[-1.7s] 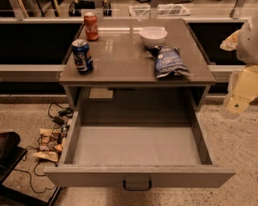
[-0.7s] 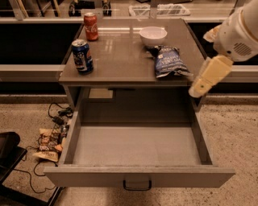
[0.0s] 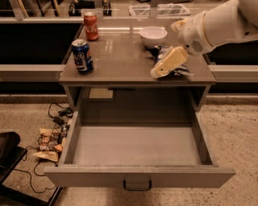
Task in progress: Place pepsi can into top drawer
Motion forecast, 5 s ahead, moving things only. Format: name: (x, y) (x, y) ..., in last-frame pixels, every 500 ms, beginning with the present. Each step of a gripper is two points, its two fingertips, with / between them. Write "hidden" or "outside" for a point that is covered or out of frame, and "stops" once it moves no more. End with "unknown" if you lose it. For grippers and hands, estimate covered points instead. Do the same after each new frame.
robot gripper: (153, 75)/(172, 27) (144, 71)/(164, 25) (131, 68)/(153, 27) (117, 65)/(140, 31) (102, 63)/(127, 35) (91, 64)/(116, 37) (79, 64)/(106, 39) (73, 62)/(97, 41) (70, 56)/(84, 43) (70, 55)/(83, 44) (68, 52)/(81, 40)

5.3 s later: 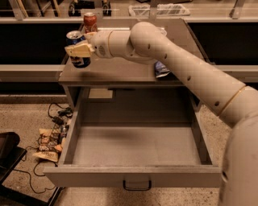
blue pepsi can: (78, 49) (78, 53) (89, 68) (102, 81) (115, 95) (122, 107) (119, 114) (114, 119) (111, 126) (111, 125) (111, 123)
robot gripper: (66, 49)/(79, 36) (64, 54)/(80, 37) (75, 70)/(92, 50) (89, 84)/(105, 65) (102, 98)/(119, 80) (111, 110)/(126, 92) (108, 117)/(122, 100) (104, 122)/(117, 105) (102, 129)/(113, 112) (102, 129)/(113, 112) (102, 128)/(115, 111)

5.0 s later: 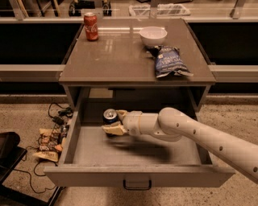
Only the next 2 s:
robot gripper: (102, 128)/(115, 111) (103, 134)/(118, 107) (104, 141)/(121, 104) (112, 138)/(123, 96) (121, 127)/(126, 82)

